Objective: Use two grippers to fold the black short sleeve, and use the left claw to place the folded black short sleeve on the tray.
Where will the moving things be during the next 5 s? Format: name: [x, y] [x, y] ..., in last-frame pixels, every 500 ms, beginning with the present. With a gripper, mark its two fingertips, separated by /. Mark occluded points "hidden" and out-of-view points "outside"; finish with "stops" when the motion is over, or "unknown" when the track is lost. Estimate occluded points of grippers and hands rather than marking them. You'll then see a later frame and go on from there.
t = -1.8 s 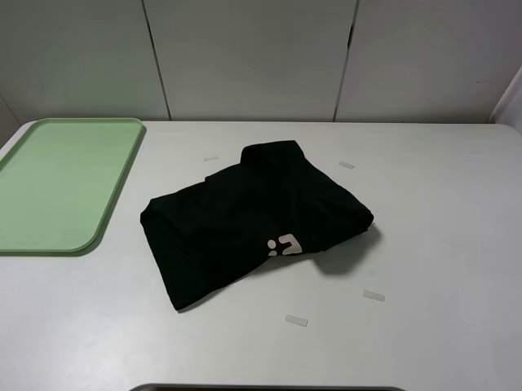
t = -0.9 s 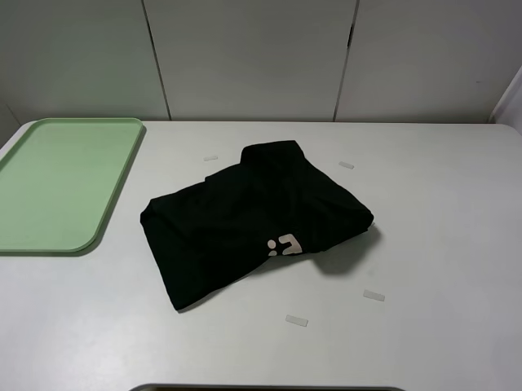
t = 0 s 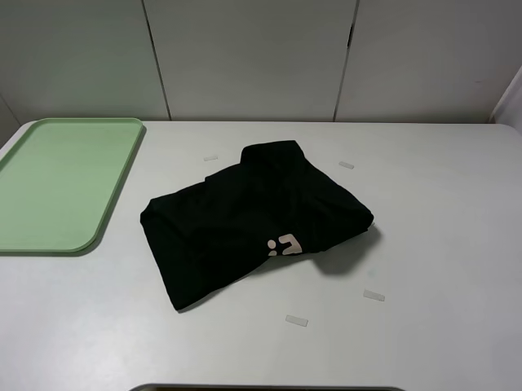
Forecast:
black short-sleeve shirt: [249, 219] [249, 219] [249, 219] [249, 219] [249, 219] [249, 219] [249, 219] [256, 219] [257, 222] [216, 221] [175, 220]
left gripper: outside outside [82, 199]/[26, 242] [136, 209]/[90, 248] [167, 227]/[125, 262] [171, 251]/[124, 281] [182, 232]/[139, 260] [213, 231]/[187, 251] [206, 248]/[196, 256] [157, 224]/[146, 231] [108, 200]/[97, 207]

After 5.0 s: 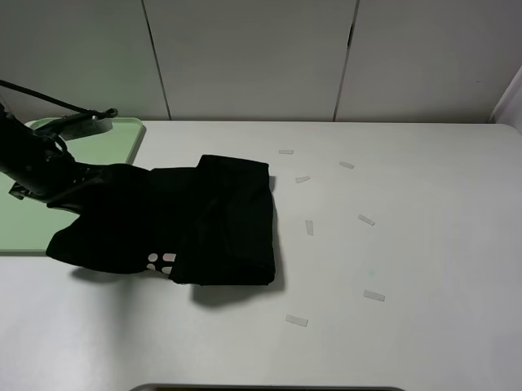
black short-sleeve shirt: [175, 220] [188, 220] [206, 219] [221, 218] [228, 218] [230, 217] [232, 217] [233, 213] [233, 216] [232, 218] [236, 222]
left gripper: [108, 200]/[97, 207] [133, 184]/[123, 192] [175, 184]/[165, 190] [218, 188]/[209, 192] [244, 185]/[236, 189] [271, 189]/[261, 193] [301, 203]/[290, 205] [294, 160]/[284, 166] [264, 166]/[254, 171] [246, 186]/[237, 192] [267, 214]/[258, 222]

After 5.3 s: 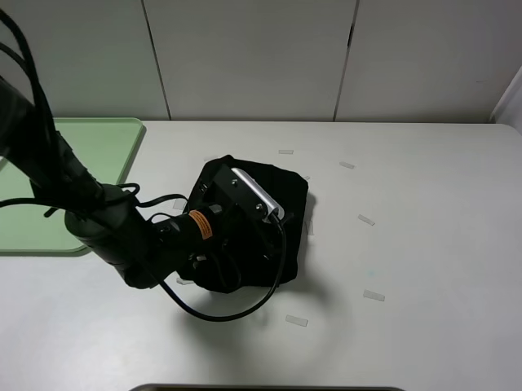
black short-sleeve shirt: [239, 225] [239, 224] [238, 224] [238, 224] [238, 224] [238, 224] [239, 224] [241, 225] [242, 225] [208, 203] [173, 180]
left gripper: [281, 232]/[272, 241] [294, 176]/[255, 211] [251, 138]/[207, 166] [200, 153]/[160, 172] [170, 171]/[131, 191] [174, 183]/[135, 203] [200, 195]/[165, 211] [217, 200]/[194, 213] [234, 206]/[223, 216] [200, 180]/[189, 189] [166, 155]/[155, 162]

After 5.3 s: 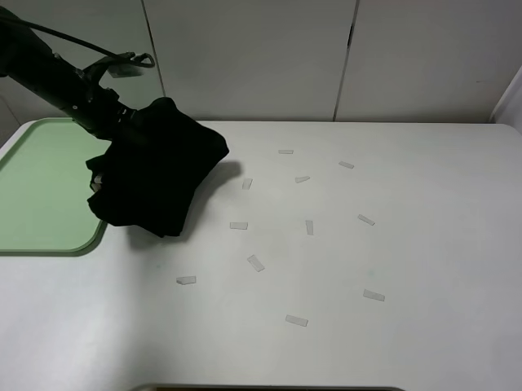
black short-sleeve shirt: [153, 168] [98, 167] [51, 158] [51, 160] [51, 166] stops
left gripper: [147, 140]/[136, 147] [89, 142]/[78, 149] [39, 139]/[28, 148] [44, 138]/[27, 148] [66, 129]/[25, 145] [67, 99]/[18, 105] [72, 96]/[26, 101] [68, 51]/[20, 55] outside outside outside

